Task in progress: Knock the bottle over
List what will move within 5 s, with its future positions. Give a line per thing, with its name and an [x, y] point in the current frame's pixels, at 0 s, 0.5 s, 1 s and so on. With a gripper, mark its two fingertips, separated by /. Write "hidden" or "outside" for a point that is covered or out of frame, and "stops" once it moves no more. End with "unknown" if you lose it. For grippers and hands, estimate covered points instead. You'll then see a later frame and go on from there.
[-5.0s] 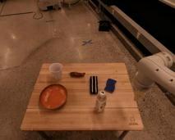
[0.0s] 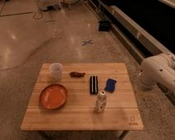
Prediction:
robot gripper: [141, 101]/[136, 87] [140, 100]/[136, 87] [140, 100]/[135, 86] [139, 100]/[135, 86] [139, 100]/[134, 86] [138, 100]/[134, 86] [138, 100]/[134, 86] [137, 100]/[133, 86] [137, 100]/[133, 86] stops

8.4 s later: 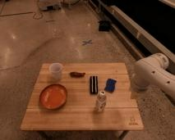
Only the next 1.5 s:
robot gripper: [133, 99]/[130, 85] [133, 104]/[129, 90] [123, 115]/[119, 98] [112, 119]/[110, 102]

